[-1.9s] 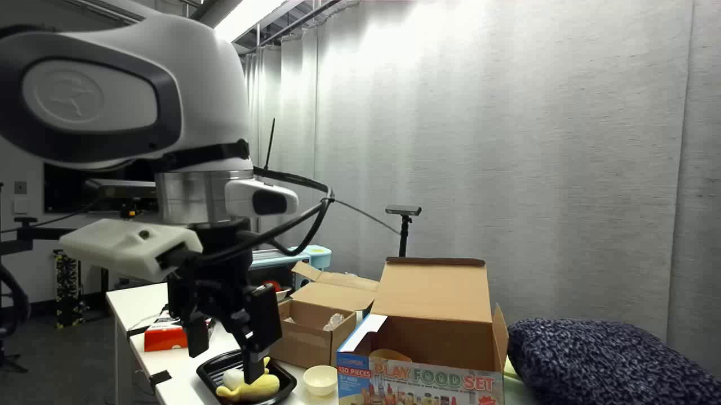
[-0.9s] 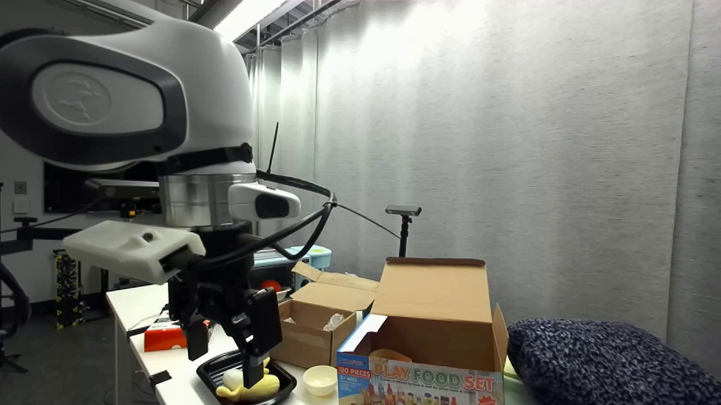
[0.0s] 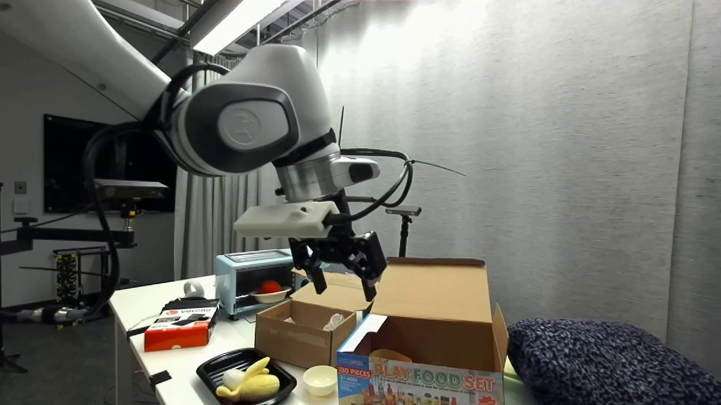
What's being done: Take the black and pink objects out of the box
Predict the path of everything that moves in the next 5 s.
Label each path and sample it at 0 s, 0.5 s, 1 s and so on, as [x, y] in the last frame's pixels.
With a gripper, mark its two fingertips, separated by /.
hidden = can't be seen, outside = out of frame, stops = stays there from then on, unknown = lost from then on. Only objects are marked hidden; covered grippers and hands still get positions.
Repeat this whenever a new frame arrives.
gripper: [369, 298]/[324, 291] [378, 300]/[333, 293] [378, 300]/[334, 297] [420, 315]/[375, 316] [417, 340]/[379, 328] [444, 336]/[406, 325] [443, 337]/[404, 326] [435, 347]/[397, 335] [434, 379]/[397, 368] [433, 369]/[407, 362] [438, 370]/[433, 369]

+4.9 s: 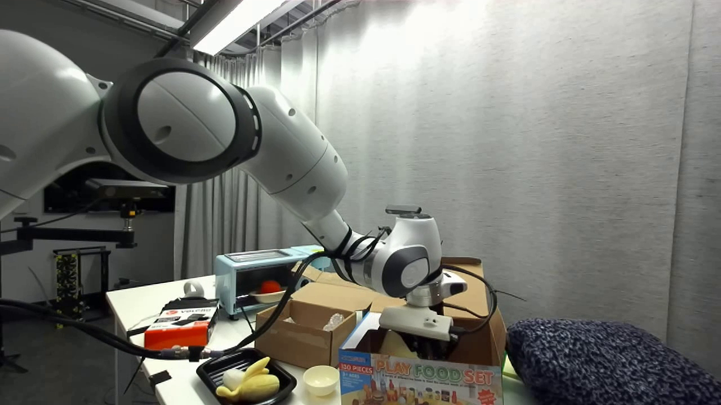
pink and black items in plastic wrap: hidden hidden hidden hidden hidden hidden hidden [459, 344] [437, 320] [414, 296] [370, 286]
play food set box: [425, 341] [425, 341] [425, 341] [425, 341] [426, 341] [427, 341] [433, 342] [439, 343] stops
gripper: [437, 370]/[426, 366] [439, 360]/[438, 360] [437, 333]/[436, 333] [431, 353]/[409, 346] [431, 387]/[393, 376] [426, 386]/[406, 380] [422, 371]/[419, 371] [425, 337]/[425, 337] [422, 302]/[422, 302] [393, 287]/[393, 287] [340, 281]/[340, 281]

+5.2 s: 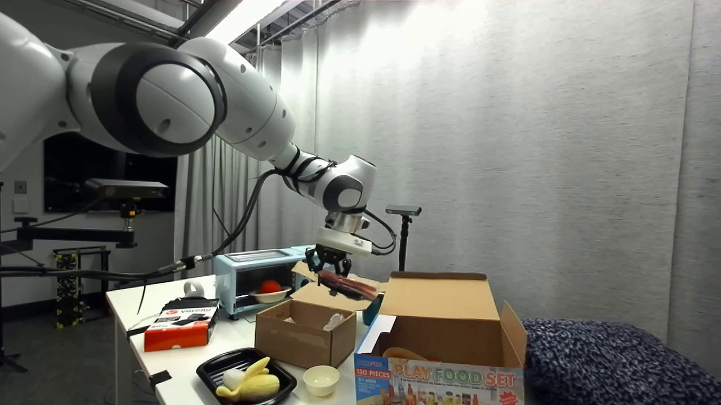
pink and black items in plastic wrap: [348, 287] [327, 294] [331, 309] [336, 324] [341, 339] [329, 368] [312, 379] [296, 389] [279, 398] stops
gripper: [320, 284]/[320, 284] [299, 292]/[299, 292] [312, 307]/[312, 307] [337, 314]/[337, 314] [333, 313]/[333, 313] [318, 344]/[318, 344] [323, 344]/[322, 344] [344, 325]/[324, 322] [359, 321]/[324, 316] [358, 325]/[322, 319] [357, 327]/[320, 323]

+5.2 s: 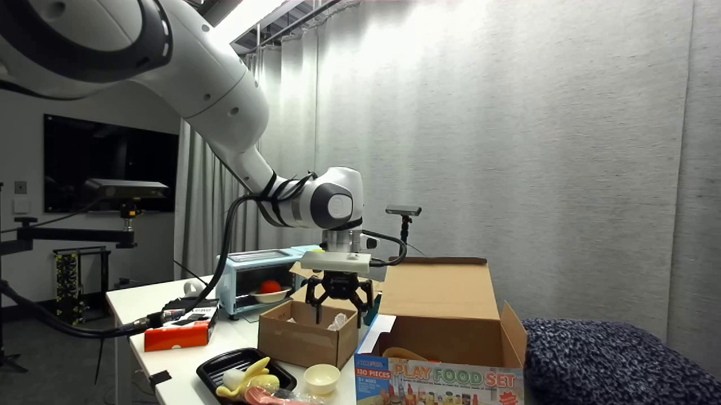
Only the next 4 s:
play food set box: [439, 343] [457, 344] [477, 345] [493, 345] stops
gripper: [358, 326]/[321, 322] [367, 342]/[329, 338] [411, 353]/[372, 354] [396, 340]/[359, 346] [356, 327]/[323, 334] [370, 299]/[338, 309] [386, 288]/[351, 295] [394, 300]/[361, 306] [402, 296]/[367, 305]

